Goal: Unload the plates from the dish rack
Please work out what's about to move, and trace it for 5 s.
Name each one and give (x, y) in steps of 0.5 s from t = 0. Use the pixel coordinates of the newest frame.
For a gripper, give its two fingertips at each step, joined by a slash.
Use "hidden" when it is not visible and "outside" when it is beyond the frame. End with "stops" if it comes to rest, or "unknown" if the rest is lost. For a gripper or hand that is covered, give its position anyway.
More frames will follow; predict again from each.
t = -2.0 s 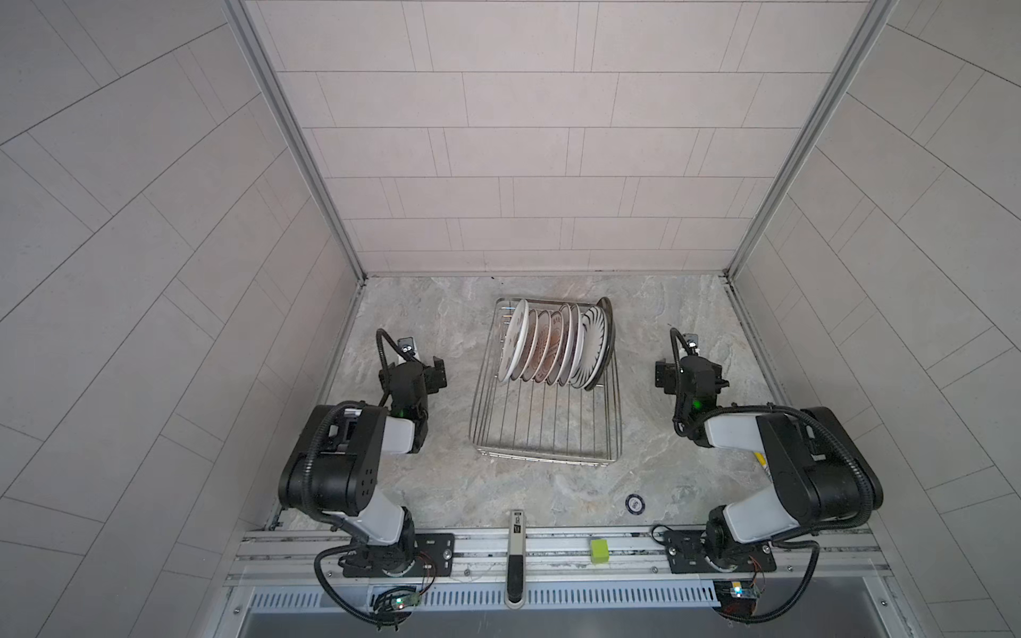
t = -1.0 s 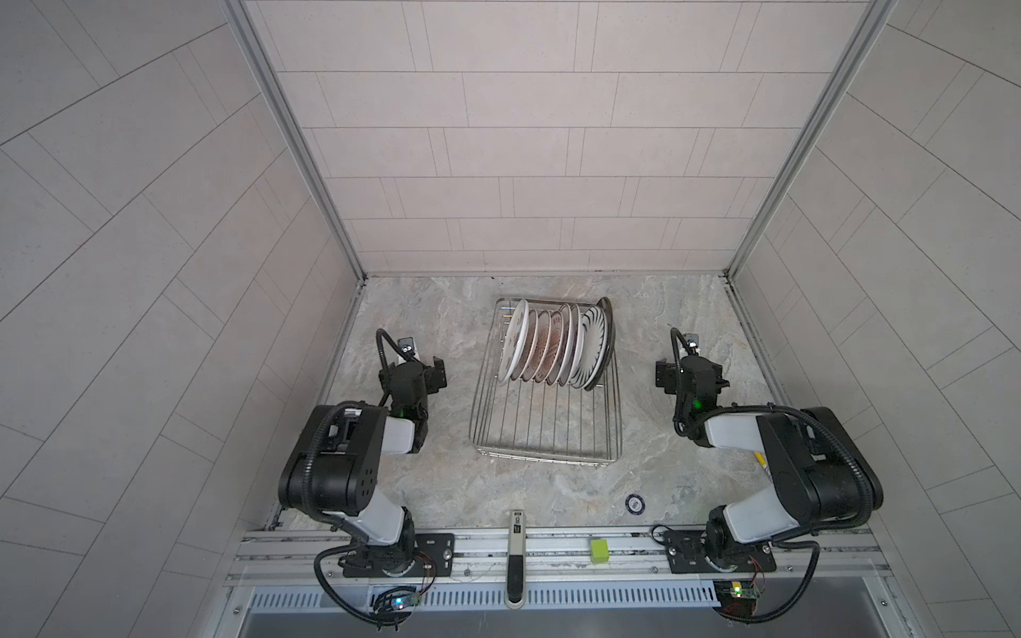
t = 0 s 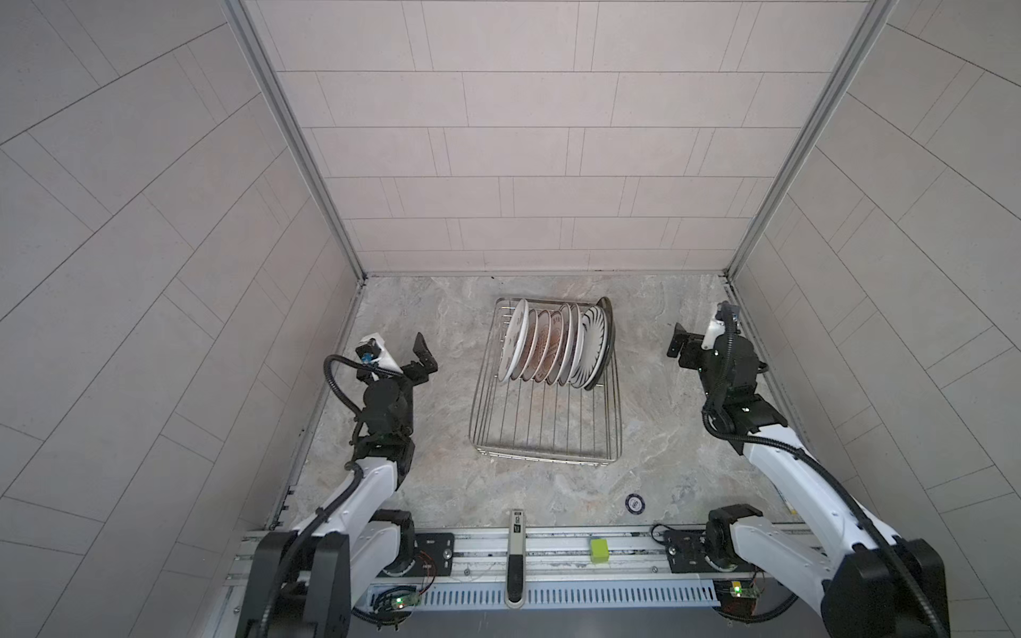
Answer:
dark-rimmed cream plate: (598, 343) (598, 343) (598, 343) (598, 343) (598, 343) (598, 343) (600, 339) (615, 333) (642, 338) (649, 347) (636, 346)
left gripper: (377, 338)/(420, 333) (445, 329)/(447, 335) (493, 335)/(488, 346) (518, 357)/(514, 373) (523, 360)/(518, 376) (524, 359)/(520, 375) (524, 357)/(521, 373) (525, 353)/(522, 370) stops
right gripper: (678, 324)/(724, 325) (675, 346)/(680, 359) (619, 335)/(627, 349) (589, 316)/(608, 325) (583, 322)/(607, 328) (588, 326)/(604, 329) (595, 323)/(605, 324) (613, 322)/(622, 325) (652, 326)/(660, 336) (683, 333)/(686, 345) (683, 332)/(684, 341)

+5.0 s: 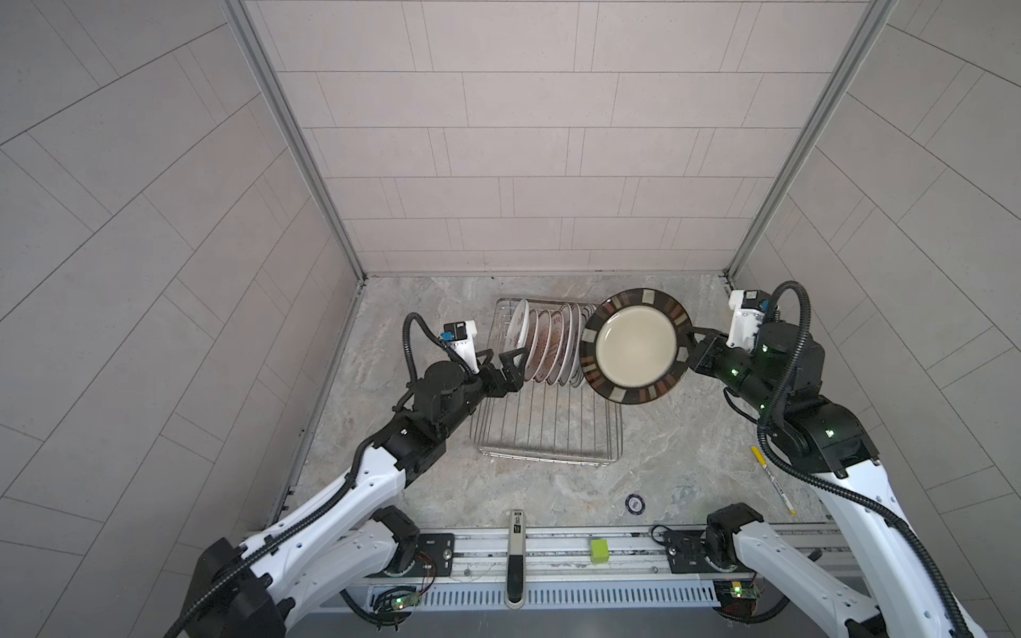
dark-rimmed cream plate: (636, 346) (616, 337) (600, 338) (593, 337) (591, 334) (590, 341) (565, 347) (522, 329) (461, 321) (428, 332) (417, 349)
left gripper: (526, 348)/(522, 367) (550, 348)/(544, 365) (555, 343)/(549, 357) (555, 340)/(549, 352) (553, 336)/(547, 344) (552, 339)/(547, 347) (528, 342)/(524, 350) (484, 331)/(482, 339) (424, 333)/(425, 341) (398, 345)/(399, 353) (395, 358)/(397, 366)
right gripper: (683, 332)/(684, 341) (665, 325)/(667, 335) (649, 327)/(651, 337) (642, 326)/(644, 335) (641, 324)/(643, 334) (635, 325)/(643, 341) (616, 329)/(632, 361) (589, 345)/(605, 377) (532, 362)/(553, 393) (482, 372)/(505, 401) (446, 380)/(468, 403)

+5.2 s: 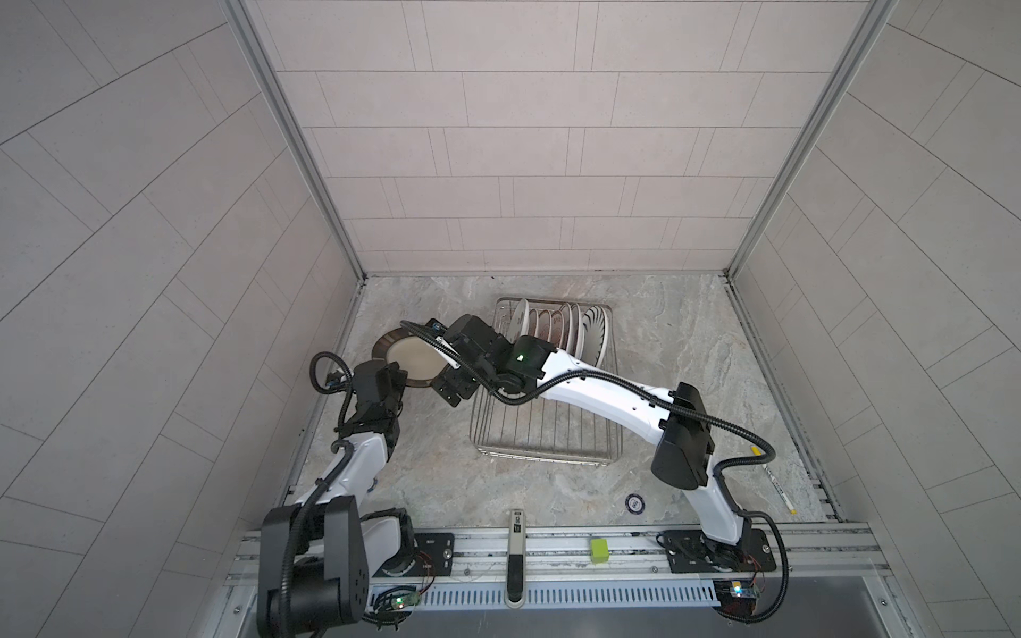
left gripper: (394, 364)/(396, 372) (397, 365)/(399, 373) (400, 364)/(402, 372) (403, 361)/(405, 369) (406, 358)/(407, 366) (404, 356)/(406, 366) (399, 353)/(402, 368) (383, 348)/(401, 362) (405, 337)/(421, 355) (443, 332)/(447, 354) (462, 350)/(462, 365)
right gripper: (432, 383)/(453, 404) (429, 387)/(449, 405) (428, 383)/(447, 402) (427, 373)/(445, 394) (428, 365)/(446, 386) (429, 367)/(447, 387) (429, 374)/(447, 393) (453, 362)/(470, 386) (498, 340)/(512, 365) (529, 318)/(543, 340) (498, 313)/(521, 330)

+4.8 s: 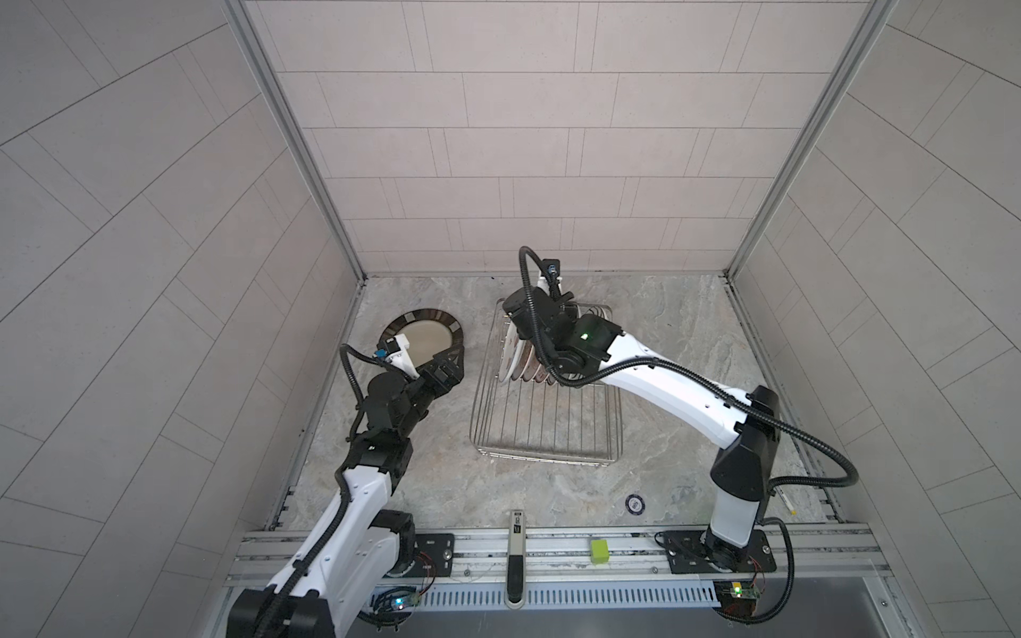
white watermelon-pattern plate: (514, 340) hidden hidden hidden (525, 340) (525, 340) hidden hidden (528, 332) (554, 346) (551, 349)
left gripper: (456, 348)/(458, 362) (471, 353)/(467, 370) (475, 355)/(471, 373) (477, 356)/(472, 375) (479, 357)/(474, 376) (477, 357)/(474, 376) (475, 357)/(472, 375) (472, 355)/(470, 373) (470, 353)/(468, 372) (480, 357)/(475, 378) (504, 356)/(495, 380)
right gripper: (504, 305)/(525, 325) (490, 325)/(516, 336) (493, 328)/(519, 336) (501, 327)/(525, 334) (509, 327)/(531, 332) (515, 324)/(528, 327) (514, 322)/(523, 325) (516, 320)/(525, 323) (527, 319)/(536, 324) (576, 330)/(581, 341) (578, 332)/(583, 342)

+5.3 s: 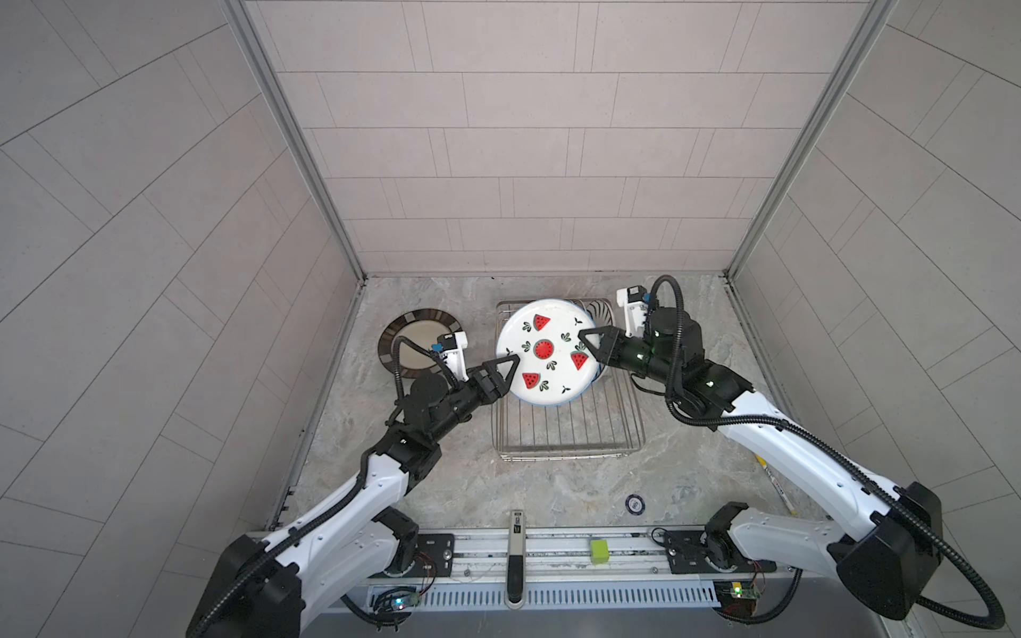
white watermelon-pattern plate: (549, 351) (541, 347) (540, 344) (542, 349) (539, 352) (528, 350) (515, 345) (487, 334) (465, 331) (439, 334) (420, 345)
left gripper: (518, 356)/(507, 381) (513, 353)/(507, 365) (513, 350)/(508, 359) (514, 353)/(509, 361) (511, 356)/(506, 364) (501, 354)/(496, 362) (487, 351)/(483, 359) (460, 344)/(458, 352) (440, 344)/(439, 352) (419, 350)/(418, 358) (400, 360)/(402, 368)
right gripper: (579, 333)/(584, 343) (574, 329)/(579, 339) (573, 327)/(577, 336) (567, 326)/(577, 343) (556, 331)/(573, 355) (558, 335)/(573, 362) (571, 338)/(579, 365) (570, 342)/(581, 372) (545, 356)/(561, 388) (502, 362)/(523, 392) (456, 367)/(479, 392)

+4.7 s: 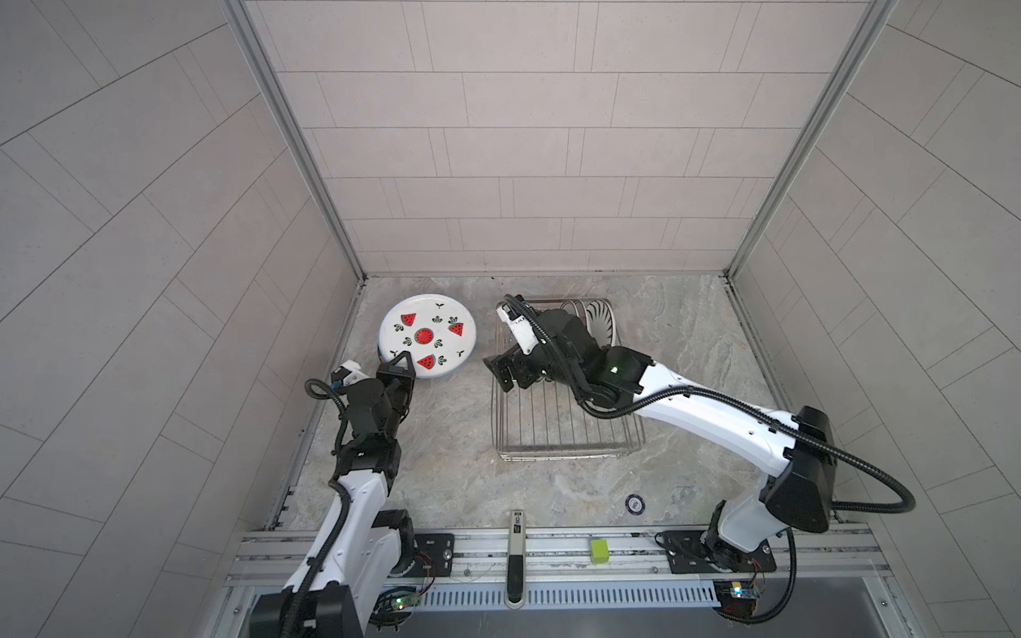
white watermelon-pattern plate: (426, 335) (416, 348) (410, 353) (411, 350) (414, 350) (415, 350) (416, 348) stops
left gripper: (408, 352)/(408, 360) (398, 364)/(399, 372) (395, 369)/(397, 377) (398, 365)/(400, 373) (402, 363)/(404, 371) (404, 360)/(405, 368) (404, 356)/(405, 365) (403, 349)/(406, 365) (398, 343)/(406, 361) (390, 339)/(405, 356) (381, 335)/(404, 351)
right gripper: (485, 360)/(507, 389) (451, 365)/(472, 389) (440, 363)/(459, 385) (435, 366)/(455, 387) (435, 366)/(454, 387) (436, 365)/(455, 386) (436, 365)/(455, 388) (436, 368)/(454, 389) (436, 369)/(455, 390) (438, 370)/(459, 393) (440, 372)/(463, 396)

